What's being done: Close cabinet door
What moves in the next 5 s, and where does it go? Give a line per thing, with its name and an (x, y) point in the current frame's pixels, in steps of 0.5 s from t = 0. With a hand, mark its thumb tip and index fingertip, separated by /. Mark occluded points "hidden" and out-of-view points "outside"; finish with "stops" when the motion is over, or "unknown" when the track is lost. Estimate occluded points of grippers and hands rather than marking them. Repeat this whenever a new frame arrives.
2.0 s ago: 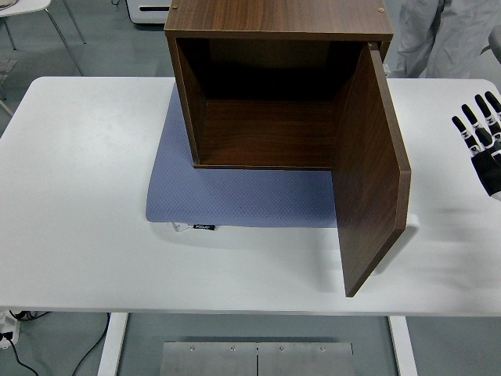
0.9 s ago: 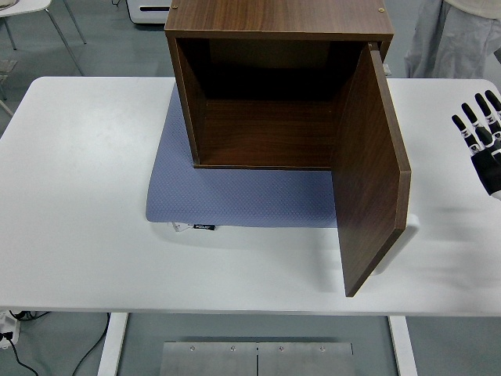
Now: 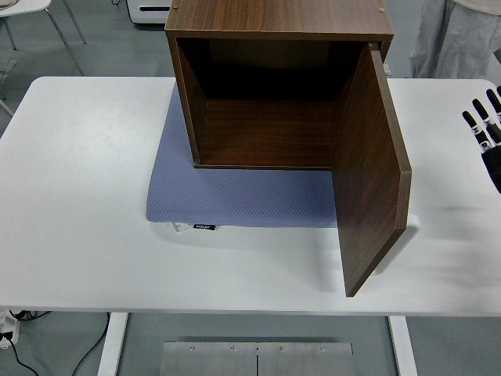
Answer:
brown wooden cabinet door with white handle: (368, 169) (368, 169) (368, 169) (368, 169) (368, 169) (368, 169) (368, 169) (368, 169) (368, 169) (368, 169) (352, 168)
black and white robot hand: (488, 126)/(464, 113) (499, 120)/(474, 104) (499, 136)/(478, 119) (499, 163)/(484, 141) (499, 200)/(489, 174) (498, 229)/(475, 200) (475, 247)/(450, 215) (435, 261)/(419, 231) (415, 254)/(401, 224) (396, 255)/(385, 223) (373, 268)/(354, 231)

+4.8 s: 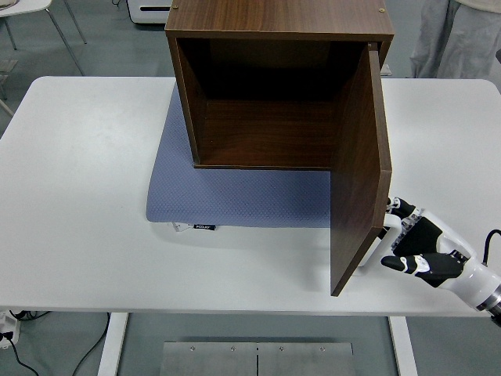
brown wooden cabinet door with white handle: (359, 168) (341, 166) (328, 163) (318, 158) (309, 153) (302, 147) (295, 141) (289, 135) (285, 130) (283, 126) (282, 123)
black and white robot hand: (382, 261)/(368, 228) (358, 278)/(333, 235) (346, 276)/(314, 230) (331, 272)/(302, 229) (321, 261)/(297, 225) (310, 256)/(285, 219) (300, 246)/(274, 210) (284, 242)/(257, 206) (270, 234)/(244, 200) (261, 223)/(237, 192) (259, 216)/(239, 188)

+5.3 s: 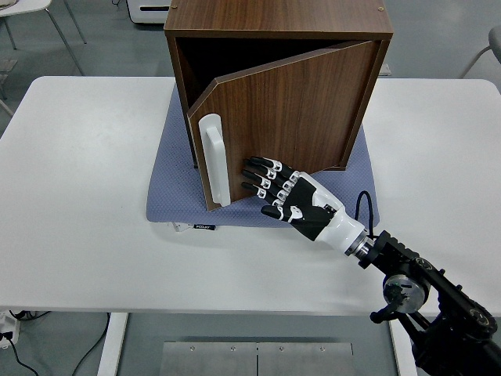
brown wooden cabinet door with white handle: (281, 121) (279, 117) (278, 111) (277, 105) (277, 103) stops
black and white robot hand: (261, 210)/(242, 184) (268, 195)/(250, 172) (270, 185)/(254, 165) (266, 174)/(251, 152) (268, 160)/(254, 139) (275, 137)/(261, 120) (275, 146)/(256, 121) (290, 161)/(267, 133) (355, 160)/(336, 137) (398, 158)/(379, 137) (436, 149)/(412, 127)

